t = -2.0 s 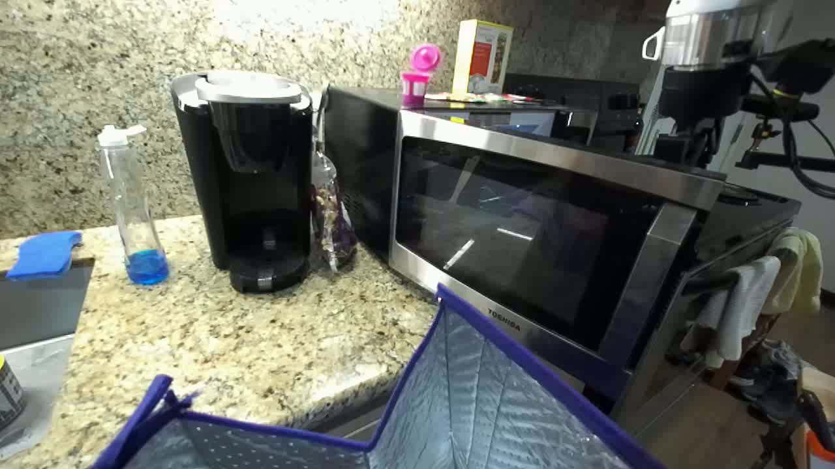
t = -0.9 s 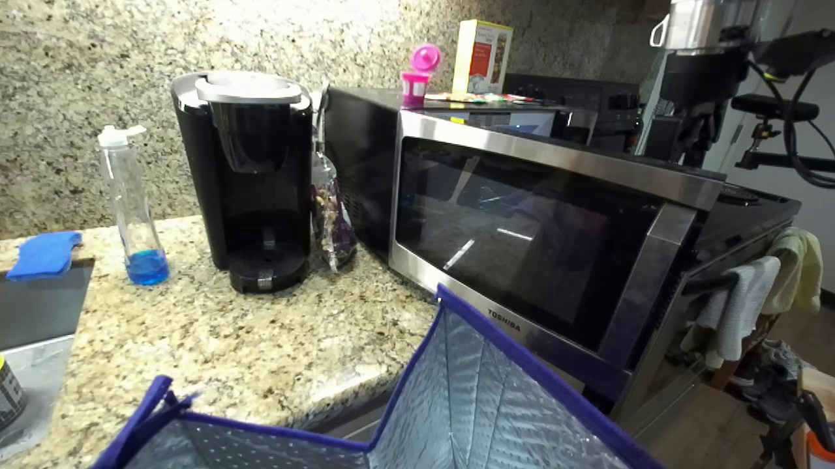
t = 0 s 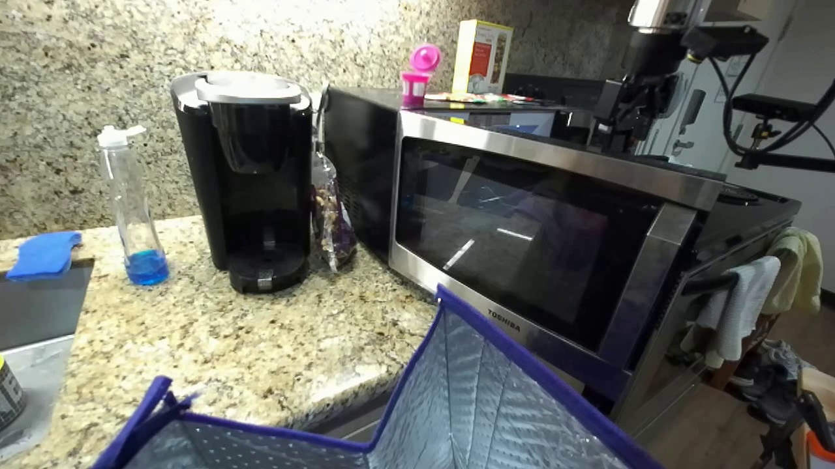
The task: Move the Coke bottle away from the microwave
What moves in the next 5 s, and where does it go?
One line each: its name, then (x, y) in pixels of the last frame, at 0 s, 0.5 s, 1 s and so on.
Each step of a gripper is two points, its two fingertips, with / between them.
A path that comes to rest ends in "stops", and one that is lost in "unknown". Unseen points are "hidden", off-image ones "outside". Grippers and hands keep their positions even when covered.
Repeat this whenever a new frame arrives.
Coke bottle with red cap: hidden hidden hidden hidden hidden (613, 172) (612, 165) (616, 161) (639, 153) (646, 152) (646, 158)
black robot gripper: (594, 159)/(633, 159) (581, 169)/(623, 172) (571, 173)/(614, 179) (583, 177)/(608, 181) (594, 171)/(608, 173) (613, 138)/(627, 142) (624, 112)/(641, 116) (627, 106)/(644, 110) (650, 96)/(668, 100) (658, 93)/(676, 97) (656, 100)/(675, 104)

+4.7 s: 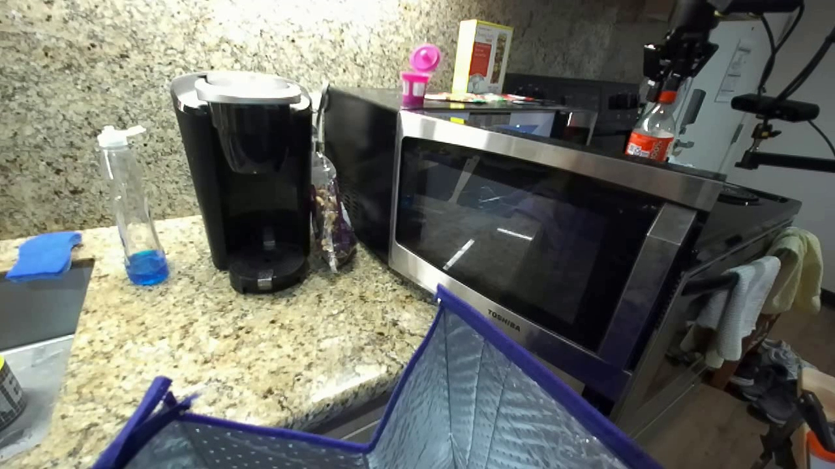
Coke bottle with red cap: (646, 152) (646, 161) (647, 169) (647, 178) (645, 187) hidden hidden hidden hidden hidden hidden
black robot gripper: (658, 94)/(676, 98) (656, 103)/(674, 106) (654, 111)/(673, 115) (652, 119)/(674, 123) (650, 123)/(680, 128) (646, 121)/(685, 127) (647, 110)/(693, 117) (666, 92)/(718, 92) (695, 63)/(757, 52) (656, 68)/(709, 61) (616, 72)/(661, 70)

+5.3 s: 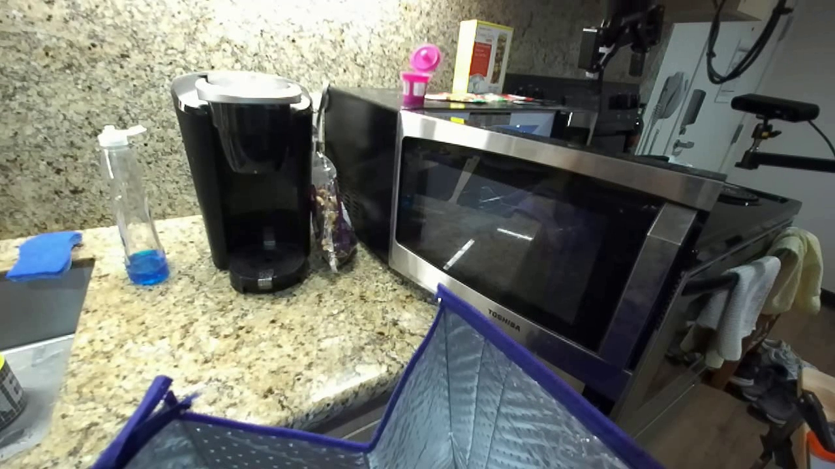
black robot gripper: (595, 74)/(635, 74) (590, 84)/(625, 82) (569, 116)/(583, 108) (559, 132)/(565, 124) (556, 147)/(552, 138) (561, 156)/(541, 147) (579, 181)/(558, 169) (569, 200)/(549, 185) (555, 217)/(534, 201) (542, 231)/(521, 214) (540, 249)/(519, 232)

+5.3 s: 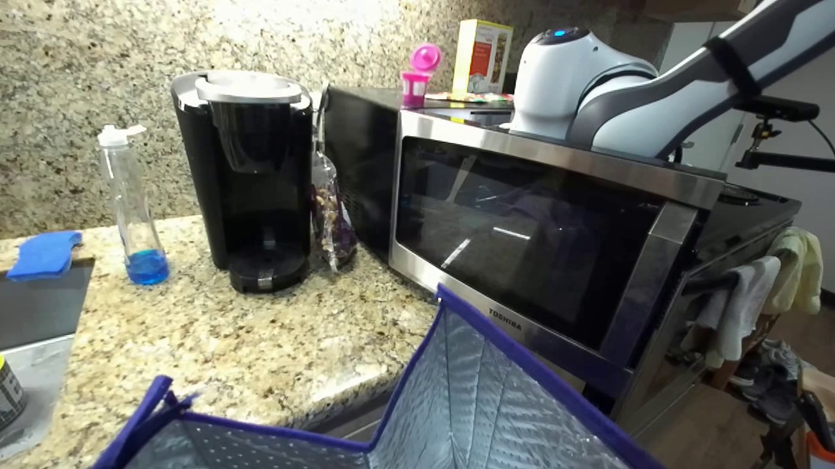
black robot gripper: (539, 259)/(518, 242) (530, 273)/(510, 256) (523, 280)/(505, 264) (521, 279)/(508, 268) (520, 278)/(511, 271) (521, 267)/(513, 261) (518, 241)/(511, 234) (518, 193)/(514, 186) (529, 179)/(525, 172) (538, 178)/(534, 169) (547, 177)/(542, 166)

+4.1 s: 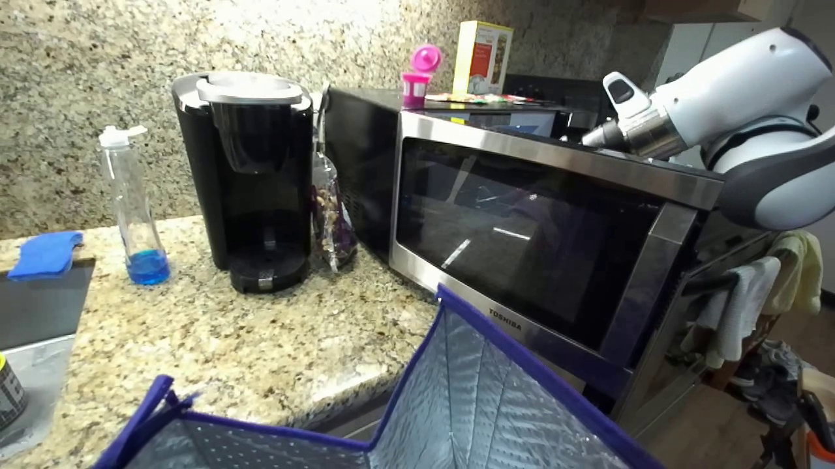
black robot gripper: (532, 179)/(528, 171) (541, 178)/(536, 168) (549, 177)/(544, 165) (551, 177)/(545, 164) (540, 179)/(532, 167) (545, 161)/(534, 150) (547, 180)/(536, 169) (538, 190)/(533, 183) (540, 158)/(536, 152) (542, 124)/(539, 119) (537, 120)/(535, 114)

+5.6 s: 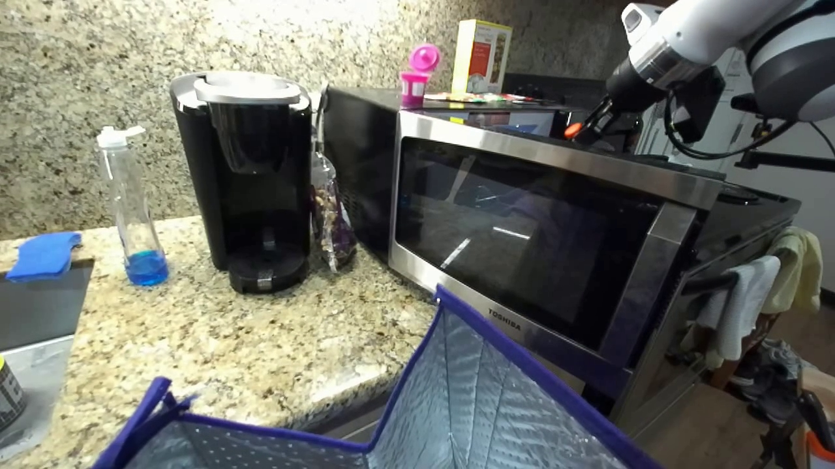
Coke bottle with red cap: (607, 181) (615, 181) (620, 155) (625, 157) (633, 156) hidden hidden hidden hidden hidden hidden
black robot gripper: (578, 141)/(575, 134) (583, 141)/(584, 134) (579, 120)/(587, 116) (582, 120)/(591, 117) (593, 111)/(604, 108) (559, 137)/(570, 136) (532, 161)/(542, 161) (526, 182)/(536, 182) (524, 193)/(538, 194) (528, 182)/(549, 184) (533, 160)/(564, 162)

